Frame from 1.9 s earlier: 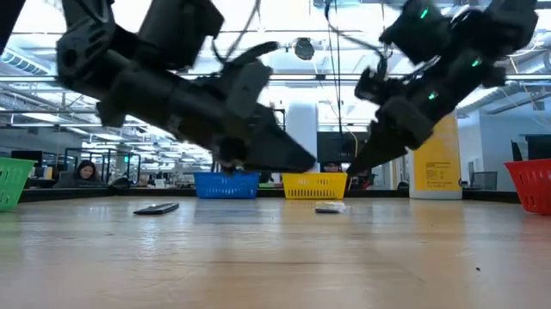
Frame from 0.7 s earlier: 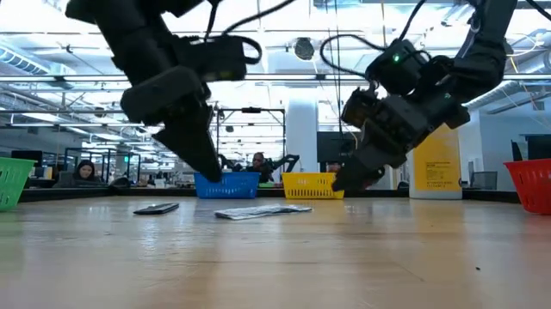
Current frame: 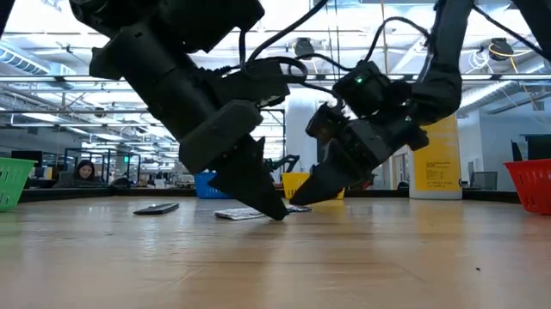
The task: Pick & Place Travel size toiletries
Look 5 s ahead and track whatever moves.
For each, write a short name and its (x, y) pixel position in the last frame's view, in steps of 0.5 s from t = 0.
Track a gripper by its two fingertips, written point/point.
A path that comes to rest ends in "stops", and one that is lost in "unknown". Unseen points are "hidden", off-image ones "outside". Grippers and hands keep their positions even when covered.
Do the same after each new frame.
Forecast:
comb in clear plastic wrapper: (263, 211) (260, 212) (262, 212) (270, 212) (282, 211) (295, 213) (305, 214) (321, 215) (332, 211) (329, 204) (329, 201)
robot's left gripper: (265, 228)/(267, 231) (256, 233)/(257, 236) (259, 242)/(260, 246) (266, 243)/(267, 246) (267, 242)/(269, 245) (276, 236)/(278, 239) (289, 215)/(292, 214) (307, 247)/(312, 246) (311, 253)/(316, 253) (311, 251)/(316, 252) (311, 248)/(316, 249)
robot's right gripper: (292, 196)/(285, 206) (299, 207)/(287, 219) (317, 222)/(302, 237) (337, 240)/(321, 257) (335, 210)/(319, 235) (332, 180)/(323, 212) (332, 183)/(329, 218) (330, 181)/(326, 218) (328, 177)/(324, 215) (323, 156)/(316, 198) (336, 204)/(328, 216)

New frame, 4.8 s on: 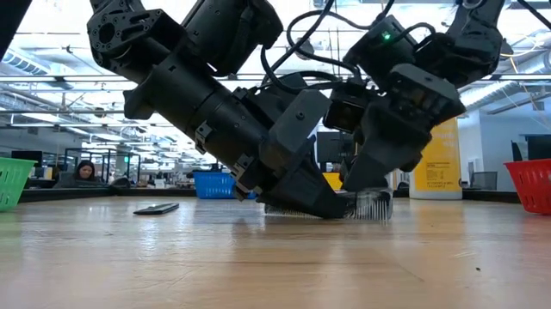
comb in clear plastic wrapper: (329, 203) (330, 198) (321, 169) (311, 135) (306, 120) (303, 123) (252, 119) (112, 76) hidden hidden hidden
robot's left gripper: (311, 249)/(316, 250) (324, 239)/(330, 238) (289, 113)/(290, 107) (218, 3)/(221, 3) (271, 68)/(277, 70) (282, 105)/(286, 109) (246, 115)/(246, 115) (10, 15)/(9, 15) outside outside outside
robot's right gripper: (338, 186)/(326, 212) (333, 212)/(333, 213) (326, 151)/(326, 151) (313, 139)/(313, 139) (307, 126)/(308, 126) (308, 128)/(308, 128) (322, 116)/(318, 121) (334, 102)/(325, 110) (334, 102)/(325, 110) (330, 94)/(321, 103) (338, 103)/(329, 112)

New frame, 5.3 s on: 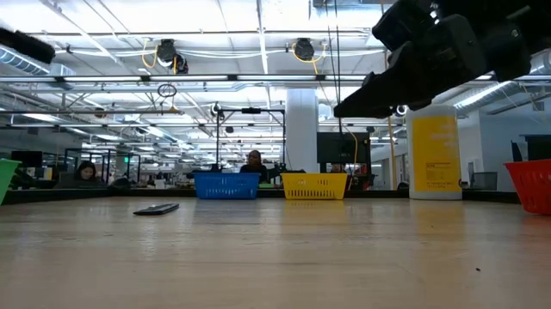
black comb: (157, 209) (157, 209) (157, 209) (157, 209) (157, 209) (157, 209) (157, 209) (177, 210) (229, 215) (254, 218) (263, 218)
robot's left gripper: outside outside outside (74, 129)/(60, 135) outside outside (54, 129)/(54, 129) (157, 183)/(158, 183) (289, 131)/(289, 131) (264, 176)/(264, 175) (269, 229)/(269, 229)
robot's right gripper: (341, 99)/(331, 110) (342, 94)/(331, 106) (342, 93)/(330, 105) (342, 93)/(330, 105) (342, 93)/(331, 106) (342, 94)/(331, 107) (341, 92)/(330, 106) (339, 87)/(329, 101) (346, 86)/(332, 100) (340, 149)/(319, 141) (298, 218)/(280, 196)

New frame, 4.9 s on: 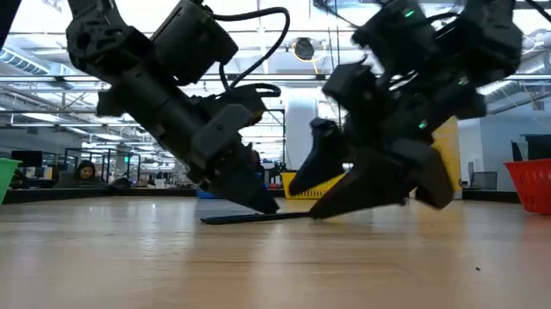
black comb: (260, 218) (274, 219) (278, 220) (292, 223) (300, 224) (282, 221) (282, 213) (323, 215) (339, 216) (349, 224) (348, 224)
robot's left gripper: (262, 224)/(262, 224) (279, 246)/(279, 246) (282, 244)/(282, 244) (287, 237)/(287, 237) (288, 235)/(288, 235) (293, 232)/(293, 232) (293, 231)/(293, 231) (299, 221)/(299, 221) (301, 218)/(301, 218) (313, 170)/(313, 169) (310, 176)/(310, 176)
robot's right gripper: (300, 211)/(282, 190) (304, 229)/(287, 203) (307, 229)/(289, 200) (311, 204)/(292, 180) (325, 219)/(299, 188) (314, 217)/(290, 184) (305, 203)/(289, 176) (300, 196)/(288, 175) (304, 204)/(290, 185) (301, 200)/(287, 180) (357, 159)/(331, 159)

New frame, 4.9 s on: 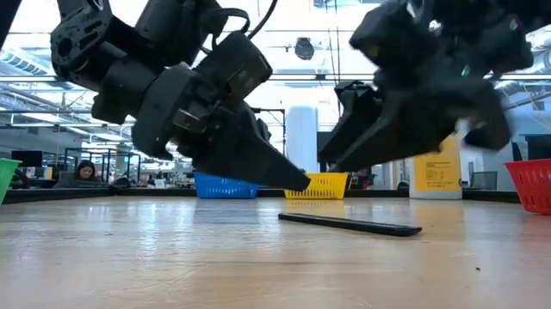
black comb: (349, 224) (343, 223) (333, 231) (322, 240) (303, 223) (290, 217) (300, 223) (305, 225) (320, 223) (325, 222) (327, 221)
robot's left gripper: (307, 177)/(307, 177) (304, 201)/(304, 201) (296, 159)/(296, 159) (272, 217)/(272, 217) (275, 204)/(275, 204) (266, 213)/(266, 213) (271, 196)/(271, 196) (271, 199)/(271, 199) (282, 241)/(282, 241) (290, 261)/(290, 261) (290, 261)/(290, 261)
robot's right gripper: (330, 167)/(314, 158) (376, 222)/(350, 220) (356, 144)/(343, 145) (379, 144)/(351, 152) (334, 181)/(327, 179) (330, 222)/(320, 219) (332, 186)/(328, 184) (318, 199)/(316, 216) (313, 200)/(310, 226) (319, 198)/(311, 220) (327, 158)/(319, 188)

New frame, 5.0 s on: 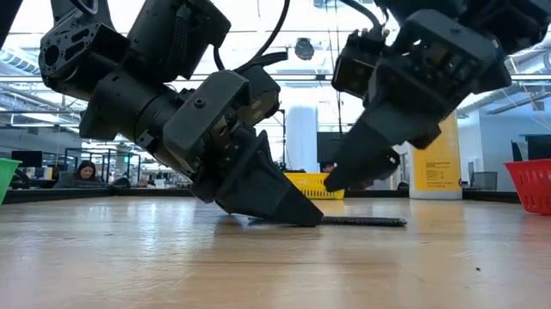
black comb: (327, 221) (329, 220) (331, 219) (330, 218) (376, 220) (454, 230) (454, 230) (433, 227) (415, 226) (403, 224) (392, 221)
robot's left gripper: (290, 261)/(290, 261) (309, 252)/(309, 252) (308, 270)/(309, 270) (310, 269)/(310, 269) (311, 270)/(311, 270) (312, 265)/(312, 265) (319, 234)/(319, 234) (334, 209)/(334, 209) (343, 171)/(347, 166) (329, 217)/(342, 210) (311, 239)/(315, 240)
robot's right gripper: (327, 158)/(319, 188) (345, 205)/(345, 227) (345, 200)/(340, 222) (344, 191)/(337, 212) (332, 150)/(322, 183) (363, 150)/(335, 177) (417, 225)/(384, 221) (410, 248)/(393, 241) (380, 230)/(374, 227) (372, 223)/(368, 221) (349, 187)/(346, 186)

